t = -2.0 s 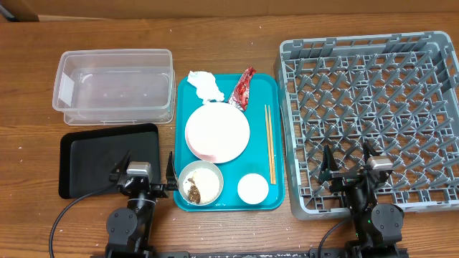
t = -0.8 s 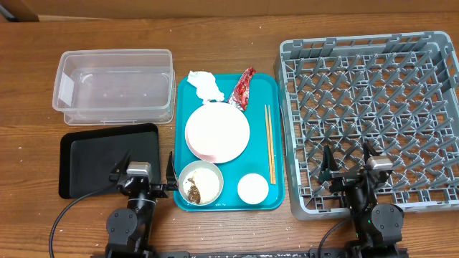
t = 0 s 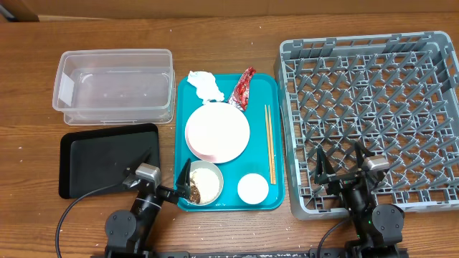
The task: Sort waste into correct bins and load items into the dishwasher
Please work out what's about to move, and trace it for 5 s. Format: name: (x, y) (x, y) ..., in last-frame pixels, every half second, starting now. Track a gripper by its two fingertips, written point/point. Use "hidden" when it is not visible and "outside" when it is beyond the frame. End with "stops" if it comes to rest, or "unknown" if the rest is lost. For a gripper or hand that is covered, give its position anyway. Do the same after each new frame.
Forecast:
white cup: (252, 188) (252, 188) (252, 188) (251, 187) (244, 171) (236, 114) (238, 116) (236, 115) (237, 113) (237, 111) (240, 115)
robot's left gripper: (153, 149)/(189, 160) (159, 144)/(195, 162) (216, 132)/(241, 139) (231, 180)/(259, 191) (238, 168)/(238, 168) (224, 118)/(224, 117) (232, 118)/(232, 118) (232, 124)/(241, 122) (240, 112)/(246, 113) (245, 115)/(246, 115) (246, 116)/(246, 116)
robot's right gripper: (320, 149)/(356, 143) (316, 152)/(349, 141) (312, 119)/(346, 118) (315, 117)/(348, 122) (315, 116)/(348, 122) (277, 118)/(294, 105) (242, 134)/(248, 116) (250, 134)/(257, 119) (248, 134)/(255, 122) (243, 133)/(261, 110) (240, 135)/(254, 105)

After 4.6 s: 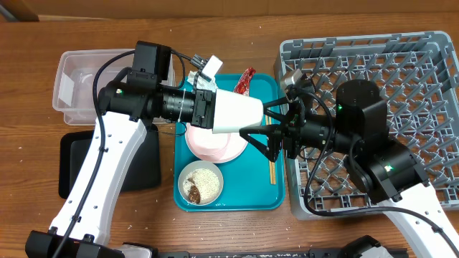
white cup: (237, 112) (241, 116) (245, 120) (268, 127) (311, 152) (314, 169) stops
grey bowl: (201, 183) (201, 183) (201, 183) (201, 183) (201, 183) (201, 183) (201, 183) (201, 183) (201, 183) (190, 179) (152, 156)
brown food scrap: (194, 191) (194, 191) (194, 191) (194, 191) (194, 191) (194, 191) (194, 191) hidden hidden (185, 189) (149, 171)
robot's left gripper: (245, 115)/(246, 115) (246, 116)/(247, 116) (250, 120)/(254, 120) (246, 118)/(254, 118) (235, 119)/(249, 117) (221, 130)/(241, 128) (209, 137)/(235, 140) (213, 186)/(230, 189) (220, 186)/(221, 186) (218, 177)/(218, 177) (158, 146)/(158, 146)
robot's right gripper: (242, 132)/(261, 106) (239, 136)/(252, 106) (238, 136)/(244, 114) (262, 143)/(277, 126) (313, 173)/(337, 181) (305, 171)/(342, 183) (305, 107)/(341, 122) (309, 107)/(347, 123) stops

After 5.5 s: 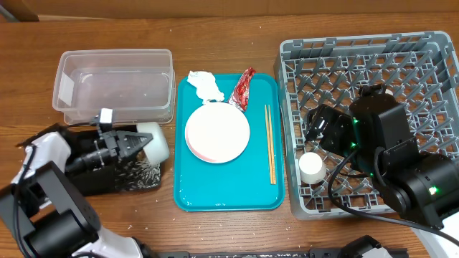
grey bowl: (153, 143) (133, 146) (126, 146) (142, 145) (187, 157) (191, 185) (202, 182) stops
crumpled white napkin: (205, 86) (205, 86) (205, 86) (205, 86) (205, 86) (205, 86) (205, 86) hidden hidden (181, 66) (153, 78)
robot's left gripper: (150, 136)/(150, 136) (128, 139)/(128, 139) (125, 140)/(125, 140) (138, 138)/(138, 138) (200, 158)/(200, 158) (212, 186)/(213, 186) (214, 187)/(226, 189) (196, 93)/(220, 92) (199, 93)/(216, 91) (200, 78)/(200, 78) (150, 59)/(179, 52)

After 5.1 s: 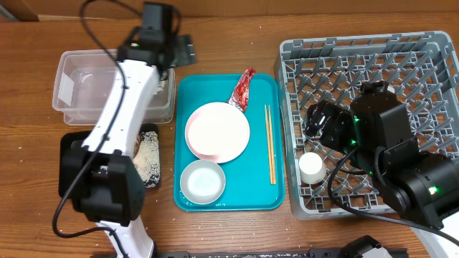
red foil wrapper: (242, 90) (242, 91) (206, 89) (152, 88) (152, 95) stops
robot's left gripper: (164, 54)/(193, 49) (237, 88)/(254, 94) (214, 84)/(214, 84) (119, 91)/(146, 84) (95, 105)/(140, 92) (88, 119)/(137, 108) (85, 143)/(132, 134) (110, 156)/(151, 152) (124, 161)/(160, 156) stops
robot's right gripper: (312, 111)/(351, 127) (313, 114)/(352, 129) (313, 114)/(352, 129) (313, 114)/(352, 130) (313, 114)/(352, 130) (313, 114)/(352, 130) (313, 114)/(352, 130) (313, 114)/(352, 130) (313, 114)/(352, 130) (307, 104)/(344, 119) (241, 139)/(267, 137)

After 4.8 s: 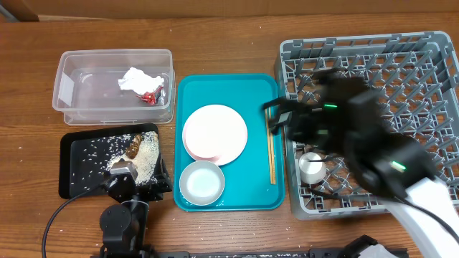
wooden chopstick: (269, 144) (269, 144) (269, 144) (267, 145) (267, 132) (274, 111) (285, 113) (297, 116) (301, 117) stops
robot's right gripper: (254, 116)/(288, 120) (247, 136)/(266, 135) (259, 140)/(273, 138) (261, 149)/(272, 146) (267, 143)/(267, 143) (297, 91)/(297, 90) (283, 111)/(300, 106) (254, 135)/(271, 130) (265, 138)/(278, 135) (265, 142)/(276, 138) (264, 145)/(279, 141)

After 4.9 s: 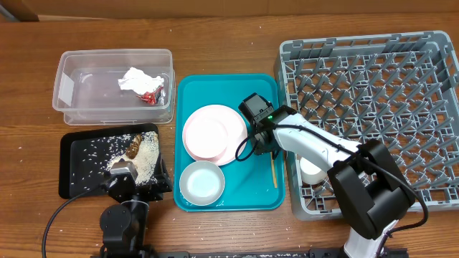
wooden chopstick: (271, 148) (266, 144) (273, 129) (298, 104) (302, 117) stops
small pink bowl: (206, 138) (206, 138) (206, 138) (206, 138) (206, 137) (209, 134) (212, 132) (262, 124) (323, 115) (384, 106) (377, 101)
robot's right gripper: (265, 145)/(280, 140) (265, 150)/(266, 150) (263, 109)/(263, 109) (294, 99)/(301, 98) (248, 116)/(263, 112) (224, 130)/(241, 129) (232, 136)/(233, 136) (309, 97)/(309, 97) (420, 115)/(420, 115) (406, 117)/(406, 117) (382, 108)/(382, 108)

